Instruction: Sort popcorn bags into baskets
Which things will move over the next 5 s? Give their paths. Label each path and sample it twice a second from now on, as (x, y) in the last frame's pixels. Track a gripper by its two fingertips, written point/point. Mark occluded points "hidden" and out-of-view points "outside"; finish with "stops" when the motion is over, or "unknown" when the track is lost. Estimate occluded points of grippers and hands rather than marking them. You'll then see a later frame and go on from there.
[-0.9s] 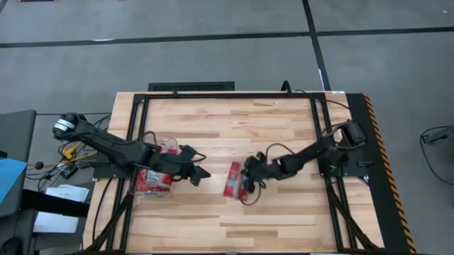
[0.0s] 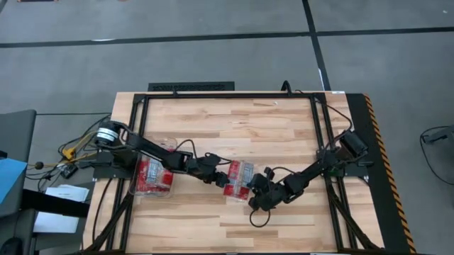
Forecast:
red popcorn bag in clear wrapper: (239, 181) (239, 181) (239, 181) (236, 180) (198, 167) (166, 162) (160, 165) stops
robot's left gripper: (225, 179)/(230, 181) (227, 176)/(233, 178) (233, 177)/(238, 179) (235, 180)/(236, 180) (199, 163)/(199, 163) (157, 161)/(157, 161) (154, 168)/(154, 168) (150, 166)/(154, 168) (153, 148)/(156, 151) (145, 120)/(146, 127) (155, 138)/(153, 144)
robot's right gripper: (249, 186)/(249, 186) (250, 187)/(250, 187) (248, 187)/(248, 187) (249, 189)/(250, 188) (258, 176)/(258, 175) (256, 174)/(256, 174) (256, 175)/(256, 175) (256, 176)/(257, 174) (248, 171)/(249, 169) (268, 127)/(269, 124) (276, 136)/(276, 134)

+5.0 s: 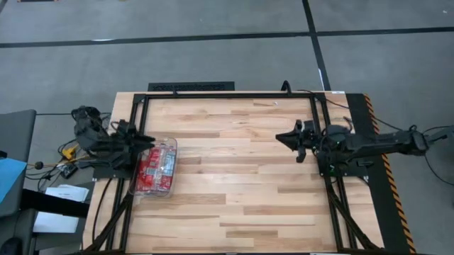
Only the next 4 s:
red popcorn bag in clear wrapper: (160, 169) (160, 169) (165, 173) (170, 175) stops
robot's left gripper: (155, 138)/(153, 144) (168, 157)/(168, 162) (163, 183)/(157, 190) (155, 199)/(146, 206) (158, 196)/(150, 203) stops

